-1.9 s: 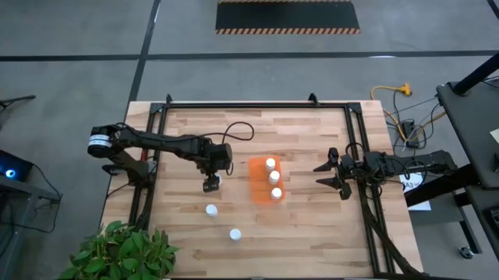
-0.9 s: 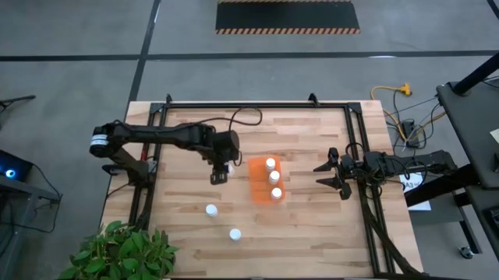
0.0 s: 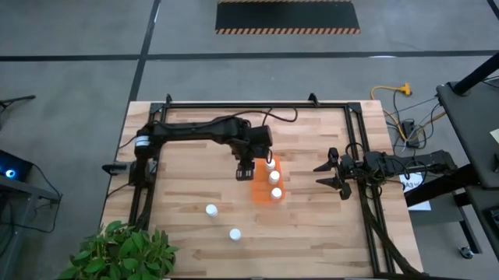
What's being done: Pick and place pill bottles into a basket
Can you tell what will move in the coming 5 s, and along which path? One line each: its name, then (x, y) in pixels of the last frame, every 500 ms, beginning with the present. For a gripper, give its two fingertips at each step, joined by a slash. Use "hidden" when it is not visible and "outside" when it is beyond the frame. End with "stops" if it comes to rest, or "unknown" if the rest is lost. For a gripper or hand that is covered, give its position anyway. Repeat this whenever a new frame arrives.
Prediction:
robot's left gripper: (253, 159)/(252, 166) (258, 160)/(258, 167) (260, 161)/(259, 168) (261, 162)/(260, 169) (261, 160)/(260, 168) (260, 154)/(259, 166) (255, 157)/(252, 169) (224, 175)/(220, 188) (215, 198)/(210, 211) (217, 202)/(211, 215) (217, 206)/(211, 218)

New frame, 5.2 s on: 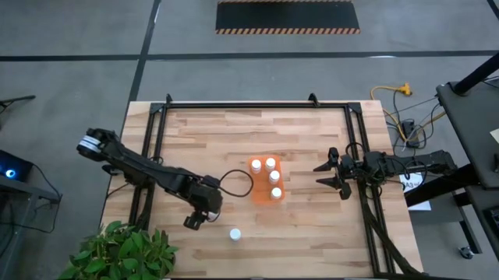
white pill bottle: (211, 211) hidden hidden hidden hidden (239, 178) (249, 177) (256, 178) stops
robot's left gripper: (218, 207)/(212, 219) (219, 209)/(214, 220) (217, 209)/(213, 218) (216, 203)/(213, 210) (229, 182)/(226, 189) (245, 174)/(241, 181) (257, 172)/(253, 179) (260, 172)/(255, 179) (265, 171)/(261, 178) stops

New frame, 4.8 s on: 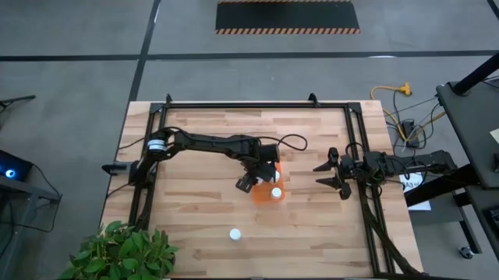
robot's left gripper: (264, 174)/(260, 180) (265, 172)/(260, 180) (267, 170)/(262, 178) (260, 167)/(254, 175) (244, 183)/(236, 191) (240, 206)/(233, 216) (239, 222)/(233, 233) (239, 233)/(235, 244) (241, 229)/(236, 242) stops

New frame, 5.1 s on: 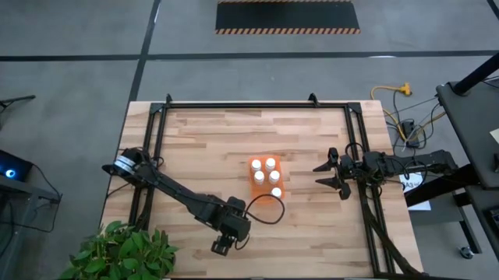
white pill bottle: hidden hidden hidden hidden hidden (243, 184) (248, 185) (255, 187) (259, 188) (261, 190) (262, 192)
robot's left gripper: (243, 227)/(237, 242) (241, 228)/(235, 242) (241, 232)/(238, 239) (237, 222)/(235, 230) (245, 203)/(242, 211) (245, 183)/(241, 191) (253, 176)/(249, 184) (260, 180)/(257, 187) (263, 183)/(260, 190) (267, 186)/(264, 193) (268, 187)/(265, 194)

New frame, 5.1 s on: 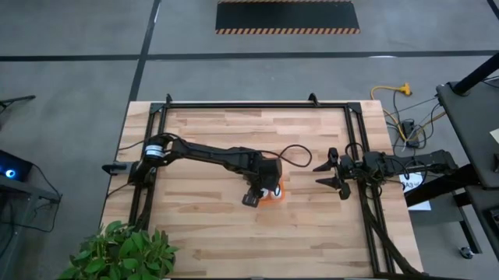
robot's left gripper: (268, 187)/(265, 194) (265, 188)/(263, 195) (267, 185)/(263, 197) (270, 180)/(267, 193) (278, 178)/(276, 190) (264, 157)/(265, 169) (224, 148)/(223, 162) (204, 147)/(202, 160) (157, 129)/(154, 145) (166, 140)/(162, 154) (191, 155)/(188, 167)

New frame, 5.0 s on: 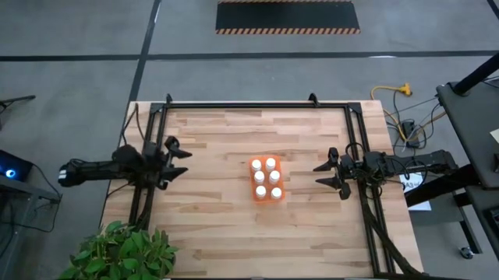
robot's left gripper: (191, 155)/(188, 167) (199, 164)/(197, 175) (202, 166)/(200, 177) stops

